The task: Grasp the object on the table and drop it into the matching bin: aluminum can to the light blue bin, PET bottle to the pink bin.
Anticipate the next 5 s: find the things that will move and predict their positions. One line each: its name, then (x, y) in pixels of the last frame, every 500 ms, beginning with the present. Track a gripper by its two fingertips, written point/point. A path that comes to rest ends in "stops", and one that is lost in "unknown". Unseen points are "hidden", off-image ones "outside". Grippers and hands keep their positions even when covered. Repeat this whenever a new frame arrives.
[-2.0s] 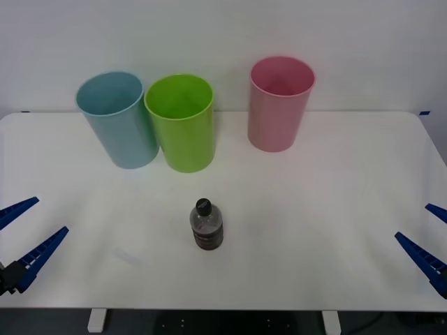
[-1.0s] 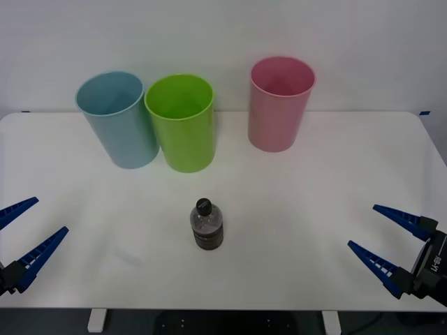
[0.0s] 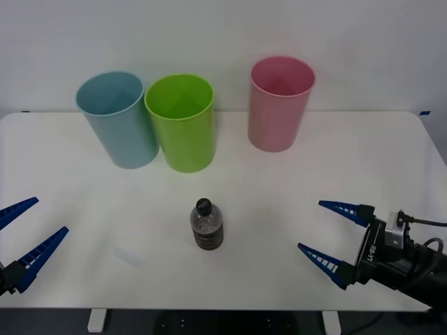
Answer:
PET bottle with black cap: (207, 225) (207, 225) (207, 225) (207, 225) (207, 225) (207, 225) (207, 225) (210, 221) (218, 211) (243, 193) (272, 168)
robot's right gripper: (302, 243)/(321, 204) (273, 243)/(289, 204) (248, 246)/(264, 206) (223, 250)/(239, 210) (200, 248)/(217, 210) (190, 247)/(208, 209) (195, 235)/(204, 217) (198, 228)/(202, 221) (206, 214)/(210, 208) (233, 196)/(237, 190) (260, 172)/(265, 167)

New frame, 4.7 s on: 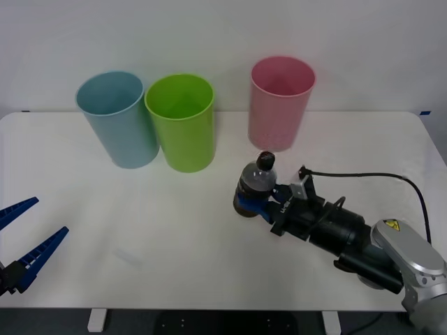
PET bottle with black cap: (254, 187) (281, 159) (301, 124) (317, 76) (321, 41) (314, 27) (300, 25) (289, 42) (282, 71) (274, 101) (272, 110)
robot's right gripper: (242, 188)/(247, 183) (267, 162)/(272, 158) (281, 128)/(286, 125) (297, 75)/(302, 73) (302, 43)/(308, 41) (296, 32)/(302, 30) (282, 29)/(288, 27) (279, 31)/(285, 29) (270, 31)/(298, 25) (271, 30)/(303, 23) (287, 41)/(318, 31)

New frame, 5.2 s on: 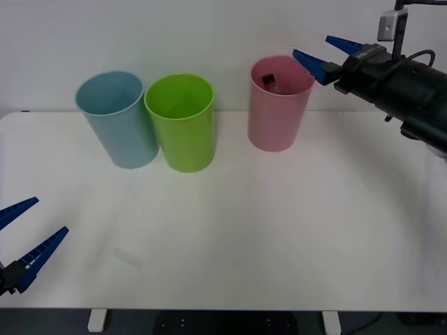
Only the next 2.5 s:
robot's right gripper: (298, 53)/(327, 41) (322, 92)/(351, 71) (347, 134)/(370, 108) (364, 170)/(387, 142) (362, 197)/(386, 167) (370, 222)/(391, 190)

